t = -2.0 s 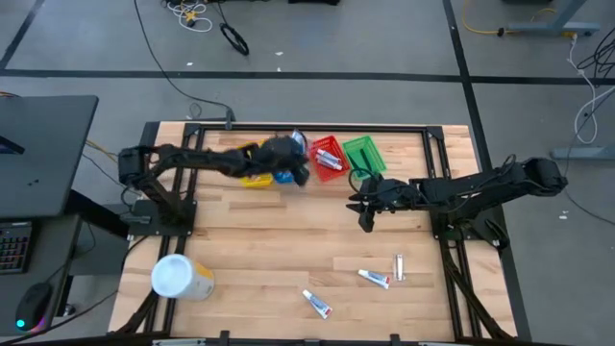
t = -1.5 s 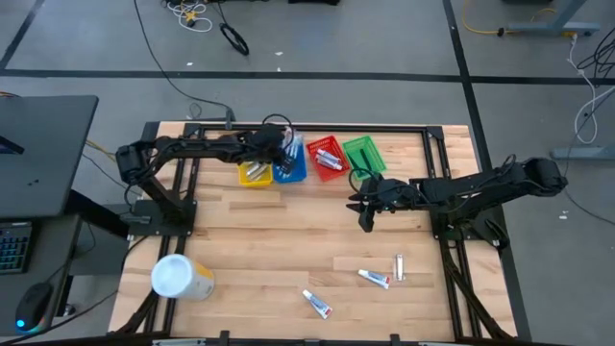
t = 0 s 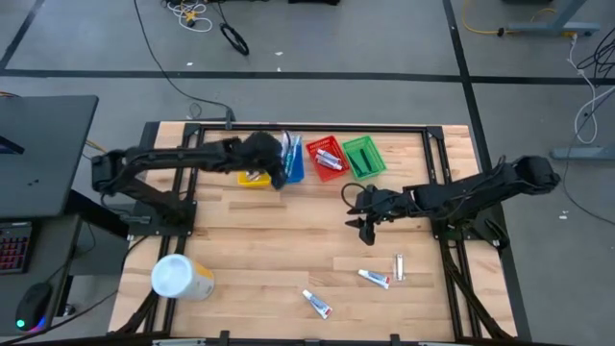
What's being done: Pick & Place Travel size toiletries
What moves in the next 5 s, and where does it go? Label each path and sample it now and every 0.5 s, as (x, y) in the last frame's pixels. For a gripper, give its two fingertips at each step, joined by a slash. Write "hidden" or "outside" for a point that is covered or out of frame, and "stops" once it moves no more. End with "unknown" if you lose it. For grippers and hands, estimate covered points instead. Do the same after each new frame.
small toothpaste tube: (317, 304) (317, 304) (317, 304) (317, 303) (317, 302) (318, 303) (318, 303) (321, 297) (326, 264) (328, 245) (329, 242)
robot's left gripper: (283, 160)/(288, 167) (300, 214)/(300, 224) (312, 259)/(309, 269) (316, 284)/(312, 292) (307, 294)/(303, 303) (308, 292)/(304, 301) (309, 292)/(305, 301) (310, 289)/(309, 294) (317, 262)/(316, 266) (319, 240)/(319, 244) (319, 238)/(319, 243)
robot's right gripper: (346, 223)/(348, 213) (354, 257)/(355, 246) (349, 260)/(350, 249) (348, 257)/(348, 246) (347, 257)/(347, 246) (346, 258)/(347, 247) (345, 258)/(346, 247) (345, 258)/(345, 247) (347, 257)/(349, 246) (339, 250)/(342, 242) (340, 247)/(341, 244)

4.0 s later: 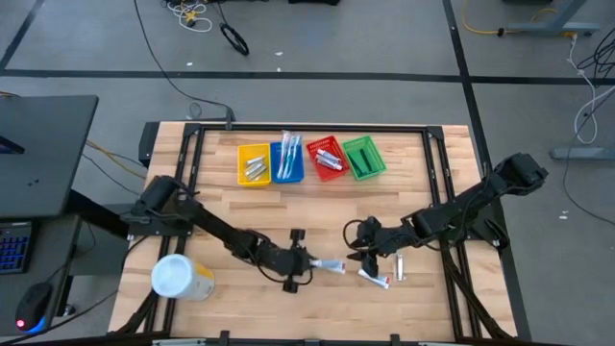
small toothpaste tube: (326, 264) (328, 245) (329, 242) (329, 242) (331, 231) (332, 176) (331, 167) (328, 163) (326, 165) stops
robot's left gripper: (317, 262)/(316, 266) (319, 240)/(319, 244) (319, 238)/(319, 243) (319, 238)/(319, 244) (319, 225)/(320, 236) (305, 196)/(309, 211) (308, 182)/(309, 198) (310, 178)/(311, 193) (310, 181)/(312, 196) (312, 193)/(312, 209) (312, 195)/(312, 211)
robot's right gripper: (347, 257)/(349, 246) (339, 250)/(342, 242) (340, 247)/(341, 244) (340, 246)/(340, 245) (340, 235)/(340, 235) (342, 185)/(342, 185) (337, 166)/(337, 166) (337, 164)/(340, 162) (335, 173)/(339, 168) (358, 206)/(361, 200) (382, 234)/(386, 229)

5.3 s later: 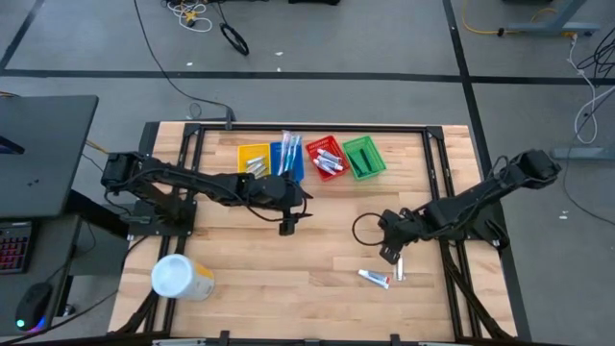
robot's right gripper: (382, 243)/(385, 238) (379, 258)/(381, 251) (379, 274)/(379, 267) (374, 273)/(374, 262) (373, 277)/(372, 265) (378, 278)/(377, 266) (399, 271)/(406, 264) (394, 265)/(403, 259) (397, 262)/(405, 258) (400, 260)/(404, 258) (381, 244)/(384, 242)

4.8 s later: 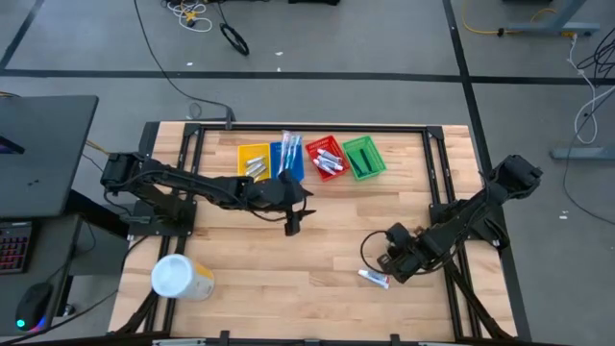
silver nail clipper: hidden (367, 228) (350, 207) (346, 199) (344, 195) (344, 195) (344, 195) (342, 193) hidden hidden (256, 170)
robot's left gripper: (313, 195)/(315, 210) (313, 199)/(317, 214) (332, 213)/(334, 228) (340, 198)/(344, 211) (347, 191)/(353, 204) (346, 192)/(350, 198) (347, 194)/(349, 196) (345, 191)/(346, 193) (326, 168)/(327, 170) (269, 156)/(270, 157) (251, 170)/(252, 171)
robot's right gripper: (391, 253)/(394, 251) (363, 224)/(366, 221) (347, 206)/(350, 203) (344, 198)/(346, 195) (342, 194)/(344, 191) (342, 193)/(344, 190) (342, 193)/(344, 190) (340, 196)/(345, 188) (352, 198)/(358, 190) (352, 205)/(358, 196) (352, 214)/(356, 206)

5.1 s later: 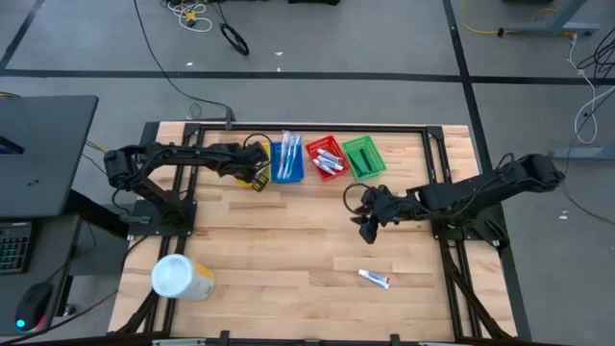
small toothpaste tube: (375, 279) (375, 279) (375, 279) (375, 279) (375, 280) (372, 279) (354, 252) (341, 201) (331, 156) stops
robot's left gripper: (250, 172)/(251, 173) (250, 171)/(253, 174) (251, 166)/(257, 171) (271, 160)/(276, 165) (274, 164)/(279, 169) (276, 165)/(280, 170) (276, 165)/(280, 170) (281, 162)/(286, 167) (280, 159)/(285, 165) (280, 159)/(285, 165) (277, 156)/(281, 162)
robot's right gripper: (352, 219)/(356, 210) (360, 256)/(361, 246) (370, 276)/(370, 264) (377, 286)/(378, 273) (376, 285)/(376, 272) (374, 280)/(374, 274) (351, 260)/(352, 254) (326, 194)/(329, 190) (329, 156)/(332, 153) stops

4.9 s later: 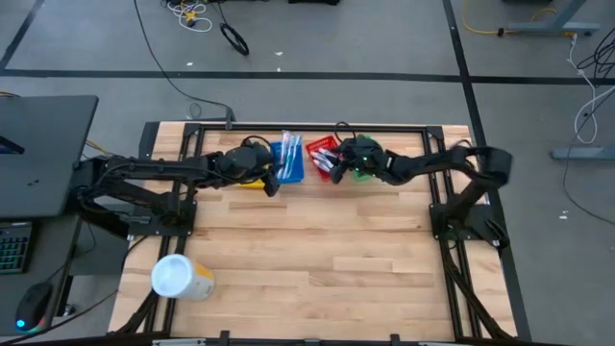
robot's left gripper: (280, 159)/(284, 165) (256, 150)/(260, 157) (245, 169)/(247, 177) (236, 173)/(238, 181) (238, 176)/(239, 183) (241, 183)/(242, 190) stops
robot's right gripper: (326, 157)/(331, 151) (355, 173)/(356, 172) (380, 200)/(380, 200) (393, 210)/(393, 210) (392, 216)/(392, 216) (386, 207)/(386, 206) (386, 196)/(386, 196) (385, 205)/(385, 205) stops

